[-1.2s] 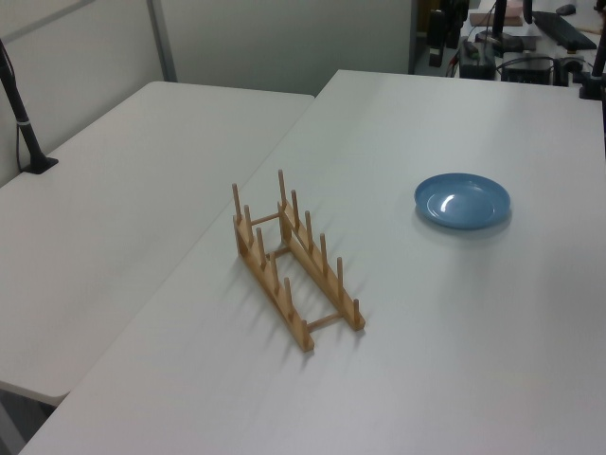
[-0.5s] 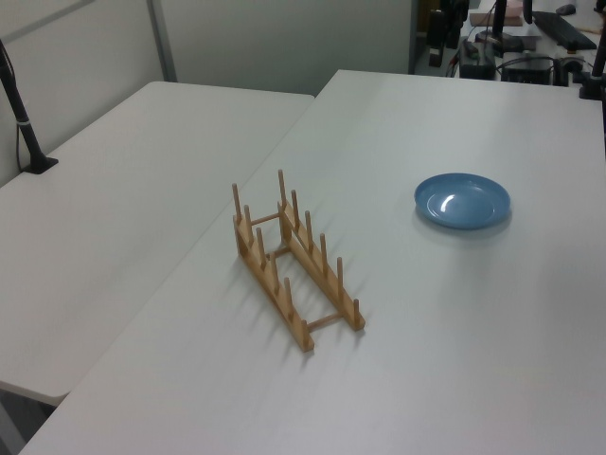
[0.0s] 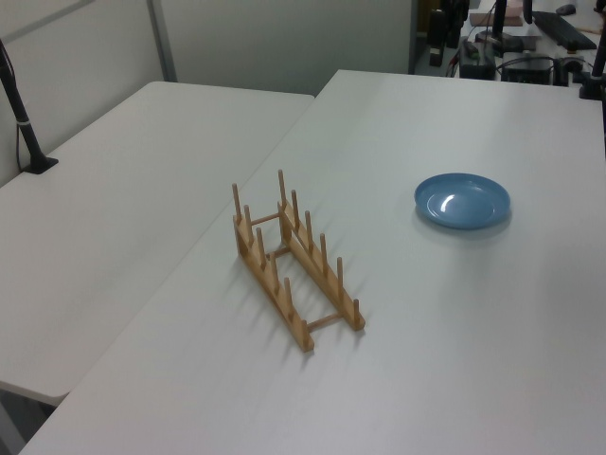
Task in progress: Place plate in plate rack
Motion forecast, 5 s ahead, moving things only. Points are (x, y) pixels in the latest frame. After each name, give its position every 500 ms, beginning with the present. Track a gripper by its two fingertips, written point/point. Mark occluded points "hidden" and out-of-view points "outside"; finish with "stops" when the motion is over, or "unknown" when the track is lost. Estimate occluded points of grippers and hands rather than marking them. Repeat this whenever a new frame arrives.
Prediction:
blue plate: (462, 201) (462, 201) (462, 201) (462, 201) (462, 201) (461, 201) (437, 200) (424, 191) (392, 159) (356, 121) (309, 88)
gripper: (452, 49)/(436, 66) (462, 49)/(464, 67) (463, 80)/(468, 101) (453, 132)/(454, 153) (448, 157)/(448, 176) (445, 168)/(443, 186) (442, 178)/(441, 182) (434, 164)/(433, 167) (411, 126)/(410, 128) (387, 90)/(385, 91) (350, 57)/(348, 58)

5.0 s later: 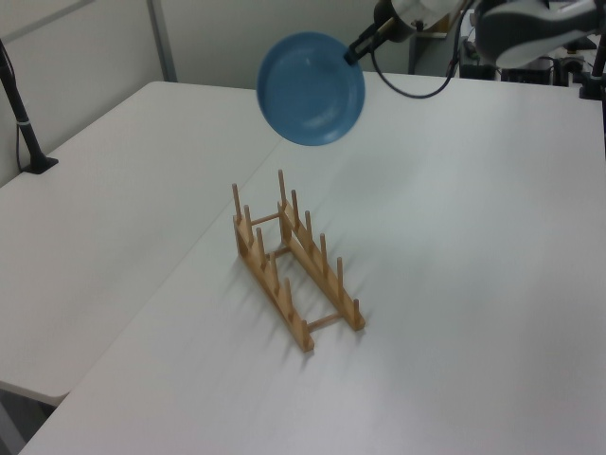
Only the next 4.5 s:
blue plate: (311, 88) (283, 89) (276, 125) (276, 147) (275, 172) (267, 180) (261, 183) stops
gripper: (351, 58)/(350, 60) (326, 55)/(324, 56) (314, 86)/(313, 88) (312, 105)/(310, 107) (309, 136)/(308, 138) (313, 125)/(300, 142) (325, 97)/(293, 124) (373, 87)/(334, 103) (440, 68)/(401, 83) (472, 50)/(437, 63)

